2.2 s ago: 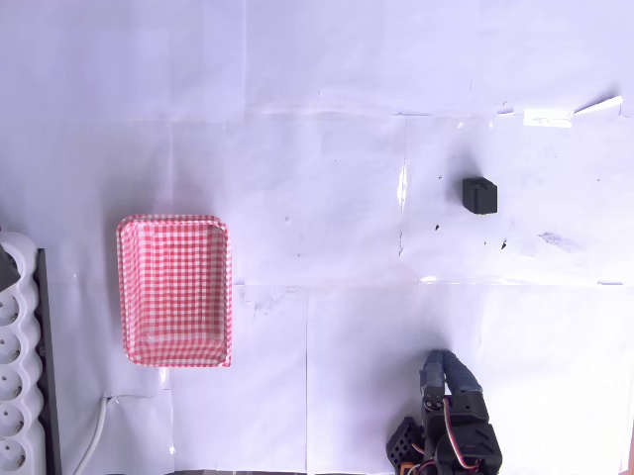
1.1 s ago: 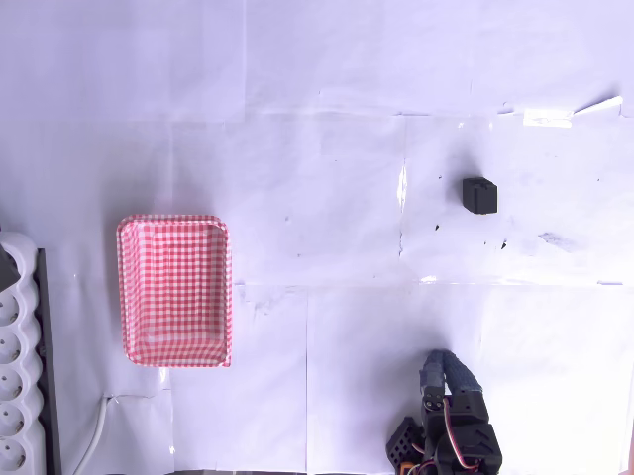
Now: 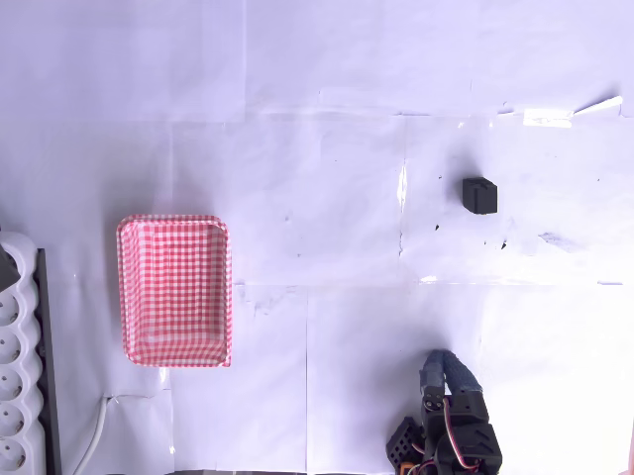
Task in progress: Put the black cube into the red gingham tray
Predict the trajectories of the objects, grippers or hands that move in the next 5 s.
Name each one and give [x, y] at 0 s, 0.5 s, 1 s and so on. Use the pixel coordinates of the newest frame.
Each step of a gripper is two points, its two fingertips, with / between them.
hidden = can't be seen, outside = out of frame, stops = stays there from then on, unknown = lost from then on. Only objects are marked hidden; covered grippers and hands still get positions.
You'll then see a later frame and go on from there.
black gripper with blue fingertips: [436, 351]/[447, 351] [436, 351]/[447, 351] [437, 350]/[448, 349] [445, 319]/[462, 320] [429, 285]/[470, 288] [413, 267]/[479, 267] [413, 242]/[499, 237] [419, 209]/[507, 204] [412, 191]/[500, 182] [427, 179]/[499, 179] [464, 170]/[498, 178]

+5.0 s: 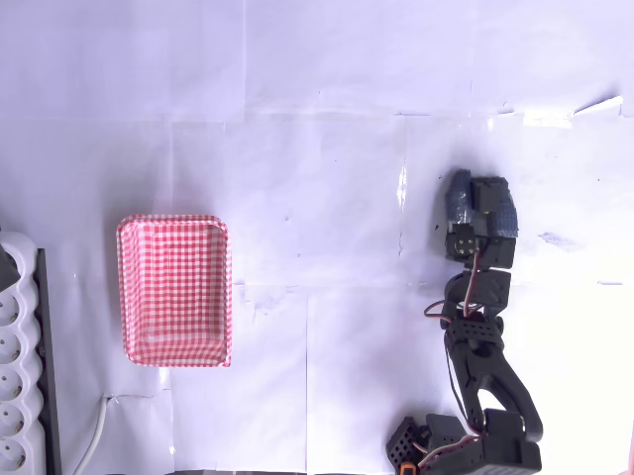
black cube: [485, 195] [410, 240] [281, 307] [189, 318] [170, 304] [168, 295] stops
black gripper with blue fingertips: [464, 170]/[498, 178] [388, 232]/[424, 229] [263, 313]/[297, 294] [176, 326]/[205, 298] [151, 319]/[184, 285] [134, 330]/[181, 281] [188, 324]/[214, 306] [418, 316]/[432, 316] [433, 345]/[445, 345] [435, 352]/[447, 352] [435, 352]/[447, 352]

